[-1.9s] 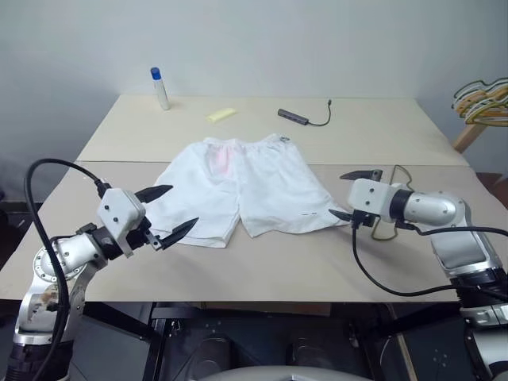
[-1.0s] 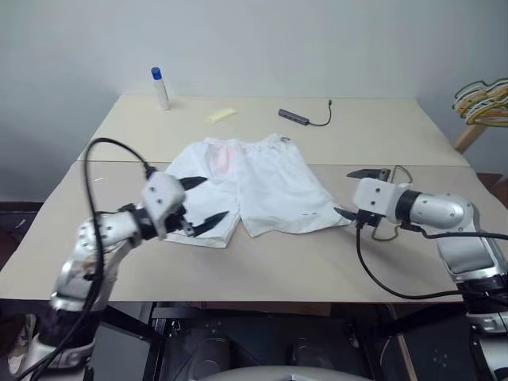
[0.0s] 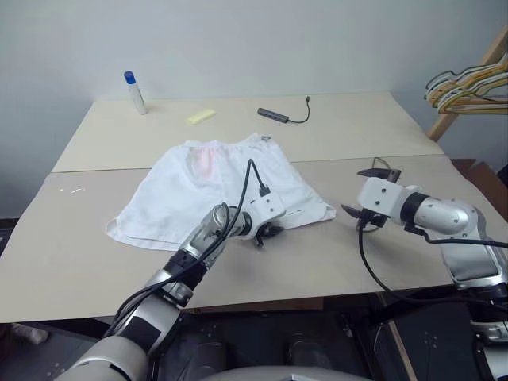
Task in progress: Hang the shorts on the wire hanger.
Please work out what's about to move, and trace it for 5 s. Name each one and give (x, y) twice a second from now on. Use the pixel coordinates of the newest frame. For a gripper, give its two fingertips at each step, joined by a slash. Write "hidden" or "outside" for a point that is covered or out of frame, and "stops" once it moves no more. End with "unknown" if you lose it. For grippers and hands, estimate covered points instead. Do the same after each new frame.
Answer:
white shorts: (219, 194) (211, 198) (186, 212) (170, 215) (171, 213) (171, 211) (224, 173) (234, 187) (216, 217) (215, 221) (214, 225)
green wire hanger: (388, 196) (386, 195) (385, 195) (387, 195) (388, 196) (389, 196) (383, 193) (360, 184) (389, 196) stops
left gripper: (274, 212)/(284, 229) (254, 223)/(257, 227) (176, 235)/(178, 240) (152, 239)/(153, 245) (155, 235)/(155, 241) (157, 231)/(158, 237) (203, 176)/(205, 180) (191, 187)/(192, 191) (160, 237)/(160, 241) (151, 233)/(142, 248) (142, 230)/(125, 255)
right gripper: (356, 173)/(341, 205) (352, 170)/(336, 201) (315, 171)/(308, 203) (259, 178)/(266, 202) (254, 180)/(259, 195) (249, 183)/(252, 187) (308, 161)/(308, 167) (316, 192)/(315, 198) (308, 222)/(306, 227) (304, 229)/(302, 235) (299, 236)/(298, 242)

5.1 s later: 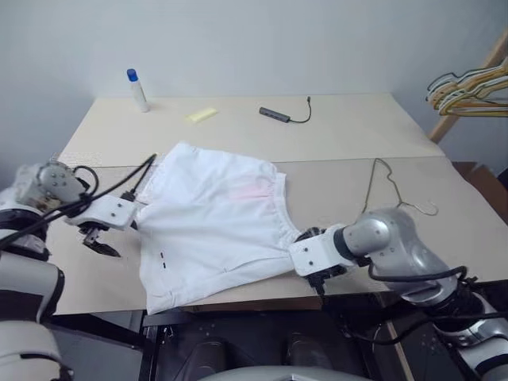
green wire hanger: (389, 196) (391, 197) (385, 195) (382, 195) (382, 196) (380, 198) (356, 185) (305, 155) (268, 147) (266, 154) (257, 151)
left gripper: (140, 229)/(121, 256) (127, 172)/(125, 207) (157, 140)/(166, 181) (188, 162)/(195, 206) (210, 169)/(220, 214) (219, 175)/(229, 219) (226, 165)/(235, 199) (238, 143)/(242, 150) (250, 142)/(252, 144) (249, 145)/(250, 147) (241, 141)/(243, 143)
right gripper: (298, 237)/(297, 244) (331, 202)/(315, 215) (358, 200)/(334, 212) (375, 211)/(351, 219) (371, 199)/(349, 204) (363, 202)/(356, 204) (343, 193)/(340, 195) (307, 179)/(303, 181) (282, 184)/(280, 187) (281, 187)/(279, 191) (290, 181)/(279, 197)

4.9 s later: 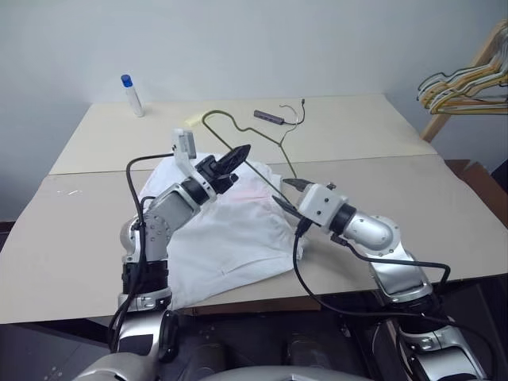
white shorts: (210, 229) (210, 229) (210, 229) (213, 228) (213, 228) (215, 226) (215, 226) (215, 226) (218, 225) (221, 225) (226, 221)
green wire hanger: (264, 155) (230, 138) (220, 125) (222, 125) (223, 126) (286, 137) (335, 198) (338, 204) (326, 199) (314, 193) (304, 181)
left gripper: (249, 144)/(251, 146) (210, 130)/(212, 133) (189, 121)/(190, 124) (194, 122)/(195, 127) (203, 127)/(202, 139) (217, 183)/(228, 212) (214, 187)/(222, 220) (212, 192)/(221, 225) (213, 192)/(223, 225) stops
right gripper: (283, 180)/(271, 195) (318, 183)/(310, 206) (271, 211)/(273, 229) (269, 214)/(268, 227) (268, 214)/(266, 217) (305, 210)/(303, 214) (355, 248)/(353, 252) (359, 252)/(358, 256) (349, 245)/(348, 248) (339, 238)/(339, 241) (331, 226)/(330, 229)

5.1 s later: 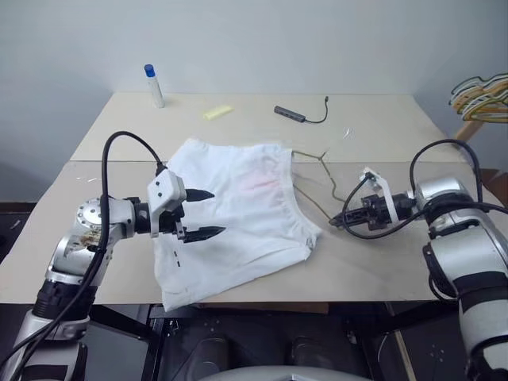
white shorts: (228, 219) (214, 217) (208, 227) (201, 231) (200, 232) (197, 231) (190, 229) (190, 229) (191, 226) (216, 218) (221, 216)
green wire hanger: (304, 174) (262, 154) (241, 173) (237, 176) (234, 172) (225, 162) (219, 148) (218, 145) (216, 144) (217, 152) (220, 155)
left gripper: (215, 195)/(226, 228) (167, 104)/(188, 141) (194, 130)/(198, 167) (205, 167)/(208, 179) (206, 172)/(208, 178) (199, 165)/(201, 171) (193, 154)/(195, 158) (191, 152)/(194, 156) (188, 152)/(190, 155) (188, 160)/(190, 164) (189, 159)/(191, 163)
right gripper: (329, 220)/(329, 223) (306, 202)/(305, 205) (294, 206)/(294, 209) (292, 208)/(291, 211) (288, 195)/(287, 205) (310, 164)/(298, 189) (307, 196)/(293, 209) (261, 213)/(259, 216) (271, 202)/(270, 205) (296, 188)/(295, 190) (292, 175)/(291, 182)

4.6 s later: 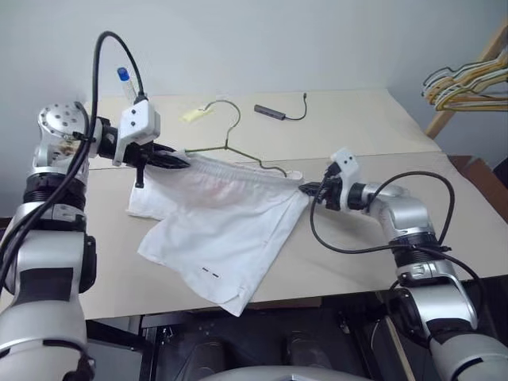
white shorts: (218, 219) (222, 215) (226, 211) (229, 209) (229, 209) (230, 209) (236, 207) (297, 198) (364, 189) (405, 183) (446, 176)
green wire hanger: (218, 157) (220, 155) (222, 153) (224, 151) (226, 150) (230, 147) (247, 145) (341, 143) (430, 143) hidden hidden
left gripper: (188, 162)/(190, 166) (189, 159)/(191, 163) (189, 155)/(192, 159) (190, 153)/(193, 157) (193, 153)/(195, 157) (186, 137)/(191, 147) (153, 67)/(172, 110) (184, 76)/(203, 115) (221, 92)/(238, 128) (224, 98)/(241, 133) (226, 104)/(245, 138)
right gripper: (299, 186)/(298, 189) (290, 172)/(289, 180) (282, 159)/(279, 172) (274, 147)/(269, 171) (267, 142)/(260, 162) (266, 159)/(264, 163) (280, 166)/(279, 169) (354, 162)/(354, 167) (425, 159)/(425, 167) outside outside

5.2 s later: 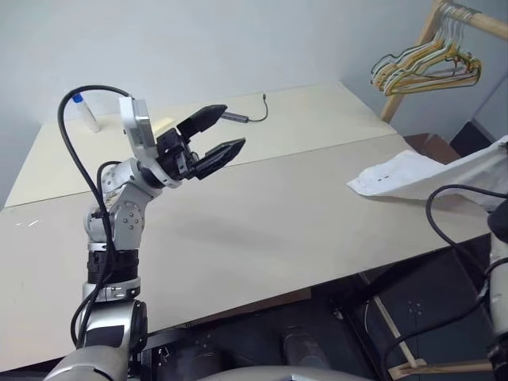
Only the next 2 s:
left gripper: (228, 106)/(246, 139) (228, 107)/(245, 141) (228, 110)/(245, 145) (228, 115)/(245, 149) (229, 119)/(245, 154)

